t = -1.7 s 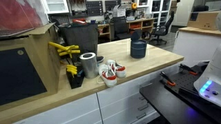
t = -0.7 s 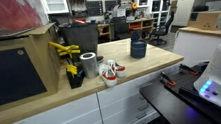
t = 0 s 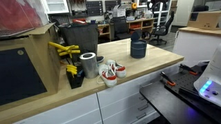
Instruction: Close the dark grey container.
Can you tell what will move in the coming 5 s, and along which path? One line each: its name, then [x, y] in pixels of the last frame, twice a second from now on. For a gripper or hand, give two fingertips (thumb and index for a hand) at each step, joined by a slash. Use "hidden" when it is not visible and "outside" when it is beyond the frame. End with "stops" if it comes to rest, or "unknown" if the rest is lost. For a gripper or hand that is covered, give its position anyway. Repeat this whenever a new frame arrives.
gripper: [165, 9]/[154, 14] [153, 15]/[143, 18] [146, 18]/[135, 20] [137, 25]/[132, 25] [131, 26]/[131, 26] [133, 27]/[133, 27] [137, 29]/[137, 29] [138, 29]/[138, 29] [139, 29]/[139, 29] [139, 30]/[139, 30] [140, 31]/[140, 31]

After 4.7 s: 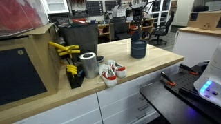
gripper: [139, 31]/[139, 31] [141, 31]/[141, 31] [143, 33]/[143, 33] [144, 34]/[144, 35] [145, 33]/[144, 33] [151, 27]/[151, 27] [147, 24]/[147, 24] [136, 26]/[136, 26] [134, 29]/[134, 29] [138, 30]/[138, 30] [142, 30]/[142, 30]

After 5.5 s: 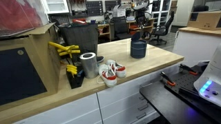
dark grey container lid: [137, 37] [137, 38] [138, 39] [138, 41] [139, 42] [139, 42] [139, 42] [139, 42] [139, 42] [138, 40] [137, 37]
gripper: [142, 32]/[142, 32] [142, 34]/[142, 34] [145, 35]/[145, 35] [146, 38]/[146, 38] [142, 41]/[142, 41] [141, 41]/[141, 41] [143, 41]/[143, 41] [143, 41]/[143, 41] [143, 41]/[143, 41] [143, 41]/[143, 41] [140, 34]/[140, 34]

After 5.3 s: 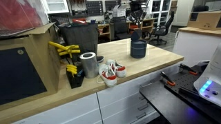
human hand: outside outside outside outside outside [218, 39]/[212, 41] [218, 41]/[213, 43] [219, 44]/[214, 45] outside outside outside
gripper: [139, 28]/[139, 28] [135, 28]/[135, 28] [129, 26]/[128, 26] [133, 21]/[127, 23] [140, 19]/[132, 21] [140, 19]/[132, 21] [139, 21]/[131, 23] [138, 27]/[130, 29] [138, 34]/[133, 35] [137, 35]/[136, 35] [139, 35]/[139, 35]

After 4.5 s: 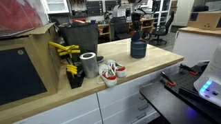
dark grey container lid: [137, 36] [137, 38] [138, 40] [139, 42] stops
gripper: [137, 35]/[136, 35] [139, 35]/[139, 35] [142, 39]/[142, 39] [142, 42]/[142, 42] [142, 42]/[142, 42] [142, 42]/[142, 42] [141, 40]/[141, 40] [141, 33]/[140, 33] [146, 23]/[146, 23] [153, 10]/[153, 10] [157, 3]/[157, 3]

